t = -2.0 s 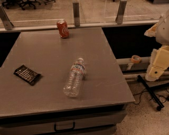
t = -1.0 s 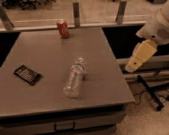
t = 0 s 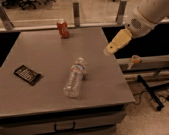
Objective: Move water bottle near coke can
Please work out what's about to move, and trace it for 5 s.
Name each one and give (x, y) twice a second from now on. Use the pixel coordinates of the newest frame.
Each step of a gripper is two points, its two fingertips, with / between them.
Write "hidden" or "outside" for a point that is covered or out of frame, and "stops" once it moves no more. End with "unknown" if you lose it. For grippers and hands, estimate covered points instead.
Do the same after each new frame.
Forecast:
clear plastic water bottle: (75, 78) (75, 78) (75, 78) (75, 78) (75, 78) (75, 78) (75, 78) (75, 78) (75, 78) (77, 75) (81, 65)
robot gripper with yellow fingers: (106, 53)/(131, 35) (104, 52)/(132, 38) (93, 51)/(126, 45) (82, 52)/(121, 52) (73, 53)/(117, 57) (62, 58)/(108, 63) (54, 66)/(100, 69) (54, 70)/(95, 72) (60, 73)/(90, 75) (67, 73)/(87, 73) (72, 63)/(89, 62)

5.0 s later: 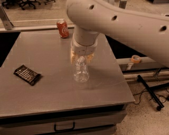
clear plastic water bottle: (81, 65) (88, 50) (89, 46) (89, 35) (85, 31) (80, 31) (76, 33) (73, 33) (71, 35) (70, 38) (69, 38)
robot gripper with yellow fingers: (72, 63)/(89, 62) (80, 48)/(94, 48) (82, 45)/(95, 45) (83, 33)/(95, 36) (80, 28)/(91, 33) (76, 28)/(86, 33) (72, 30)/(81, 35) (68, 29)/(79, 35) (63, 25)/(82, 38) (62, 19)/(89, 38) (70, 12)/(97, 33)

